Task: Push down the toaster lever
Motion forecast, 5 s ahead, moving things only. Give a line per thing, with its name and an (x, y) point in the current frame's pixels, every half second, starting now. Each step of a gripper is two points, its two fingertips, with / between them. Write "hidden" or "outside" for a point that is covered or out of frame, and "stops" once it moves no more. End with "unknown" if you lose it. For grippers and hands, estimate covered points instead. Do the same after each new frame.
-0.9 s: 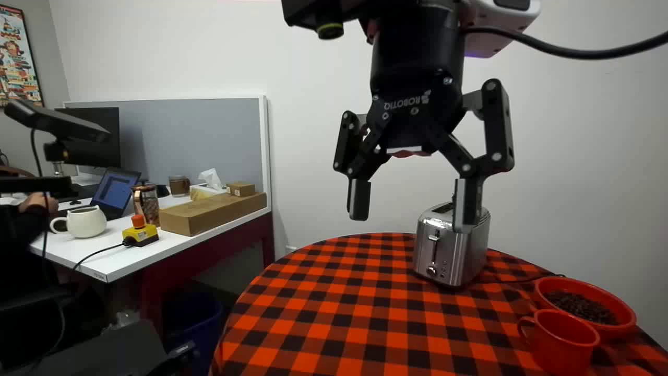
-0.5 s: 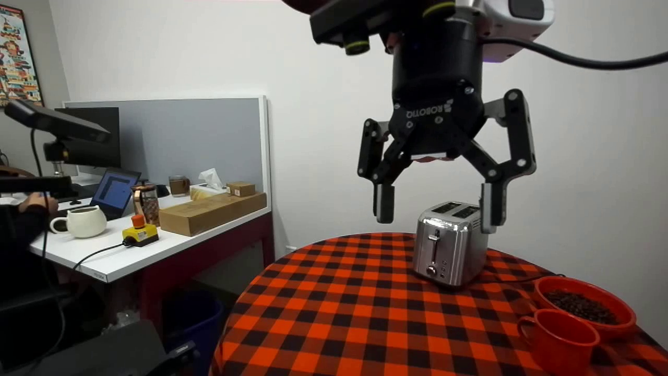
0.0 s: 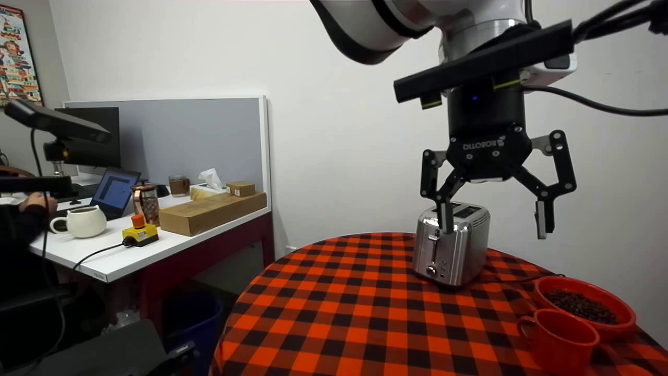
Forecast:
gripper: (540, 239)/(453, 236) (523, 228)/(459, 223) (513, 205)/(458, 203) (516, 210)/(460, 207) (499, 228)/(449, 221) (488, 223)/(445, 218) (482, 224)/(444, 219) (463, 223)/(439, 219) (441, 226)/(439, 226) (436, 230)/(435, 230) (438, 249)/(438, 248)

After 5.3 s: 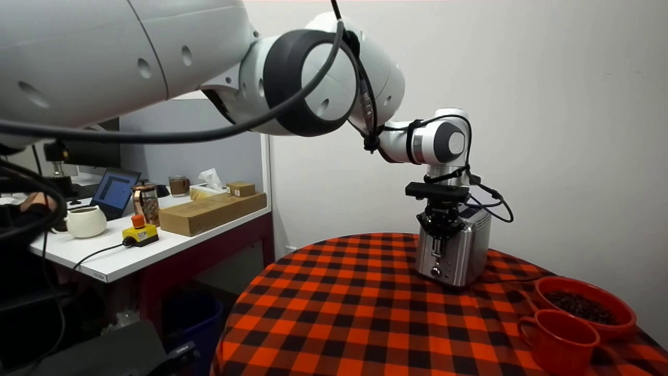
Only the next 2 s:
gripper: (439, 253)/(438, 253) (441, 260)/(441, 260) (444, 259)/(437, 258) (451, 238)/(426, 233) (437, 219)/(404, 212)

